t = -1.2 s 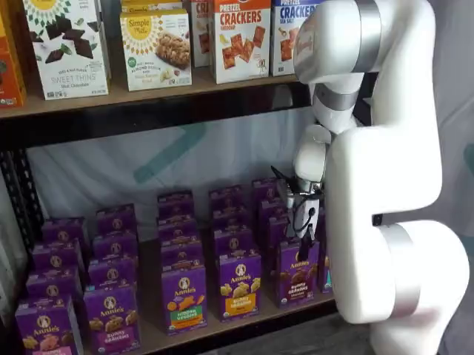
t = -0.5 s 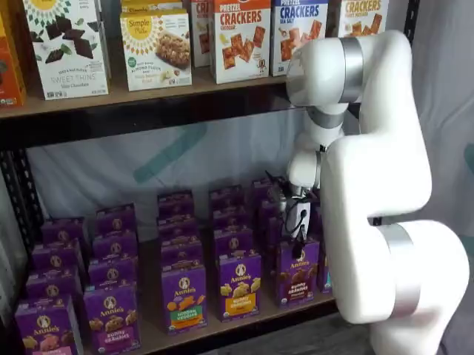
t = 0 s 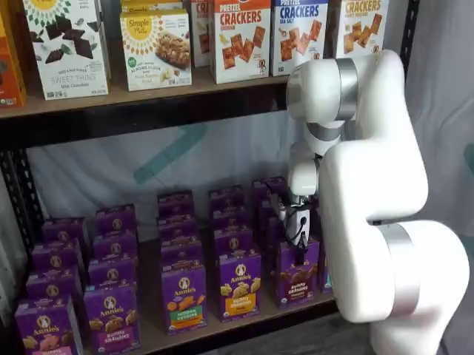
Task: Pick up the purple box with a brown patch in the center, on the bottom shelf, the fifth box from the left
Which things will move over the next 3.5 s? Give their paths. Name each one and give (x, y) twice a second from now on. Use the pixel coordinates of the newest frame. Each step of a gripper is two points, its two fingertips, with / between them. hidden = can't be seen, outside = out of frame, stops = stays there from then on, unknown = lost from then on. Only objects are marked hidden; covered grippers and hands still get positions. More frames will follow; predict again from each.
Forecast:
purple box with brown patch: (298, 272) (298, 272) (298, 272) (298, 272) (298, 273) (298, 274) (299, 277) (300, 283)
robot gripper: (299, 265)/(295, 254) (298, 268)/(294, 257) (298, 268)/(295, 259) (297, 267)/(295, 260) (297, 267)/(295, 261) (296, 267)/(294, 261) (297, 270)/(294, 264) (298, 274)/(296, 268)

